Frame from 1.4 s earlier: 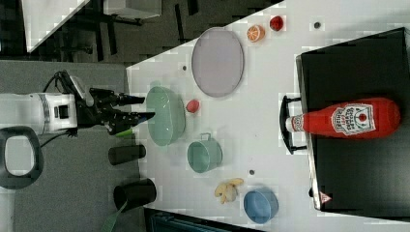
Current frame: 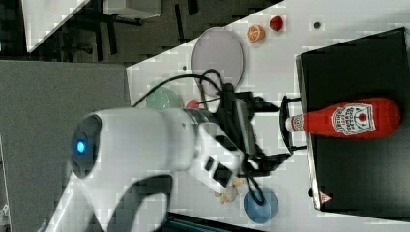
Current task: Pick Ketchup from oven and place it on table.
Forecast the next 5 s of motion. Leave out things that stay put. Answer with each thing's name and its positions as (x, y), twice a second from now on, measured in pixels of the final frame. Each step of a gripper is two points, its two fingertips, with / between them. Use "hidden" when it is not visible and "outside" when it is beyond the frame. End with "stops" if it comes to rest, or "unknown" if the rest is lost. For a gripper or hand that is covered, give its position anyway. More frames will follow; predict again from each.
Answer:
red ketchup bottle: (348, 119) (348, 119) (349, 119) (324, 113) (231, 90) (172, 87) (185, 104) (206, 115) (229, 124) (248, 132) (248, 132)
black robot gripper: (280, 109)/(290, 154) (311, 104)/(322, 151) (339, 101)/(349, 146) (323, 96)/(331, 132) (224, 73)/(239, 105) (165, 71)/(181, 97) (179, 92)/(192, 110) (198, 101)/(211, 119) (217, 107)/(231, 126) (226, 110)/(240, 130) (191, 99)/(206, 122)

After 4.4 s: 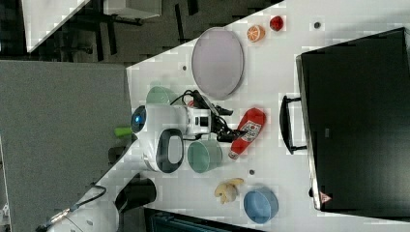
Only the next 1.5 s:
black robot gripper: (233, 112)/(247, 132) (198, 101)/(213, 123) (163, 90)/(179, 115) (132, 80)/(149, 107)

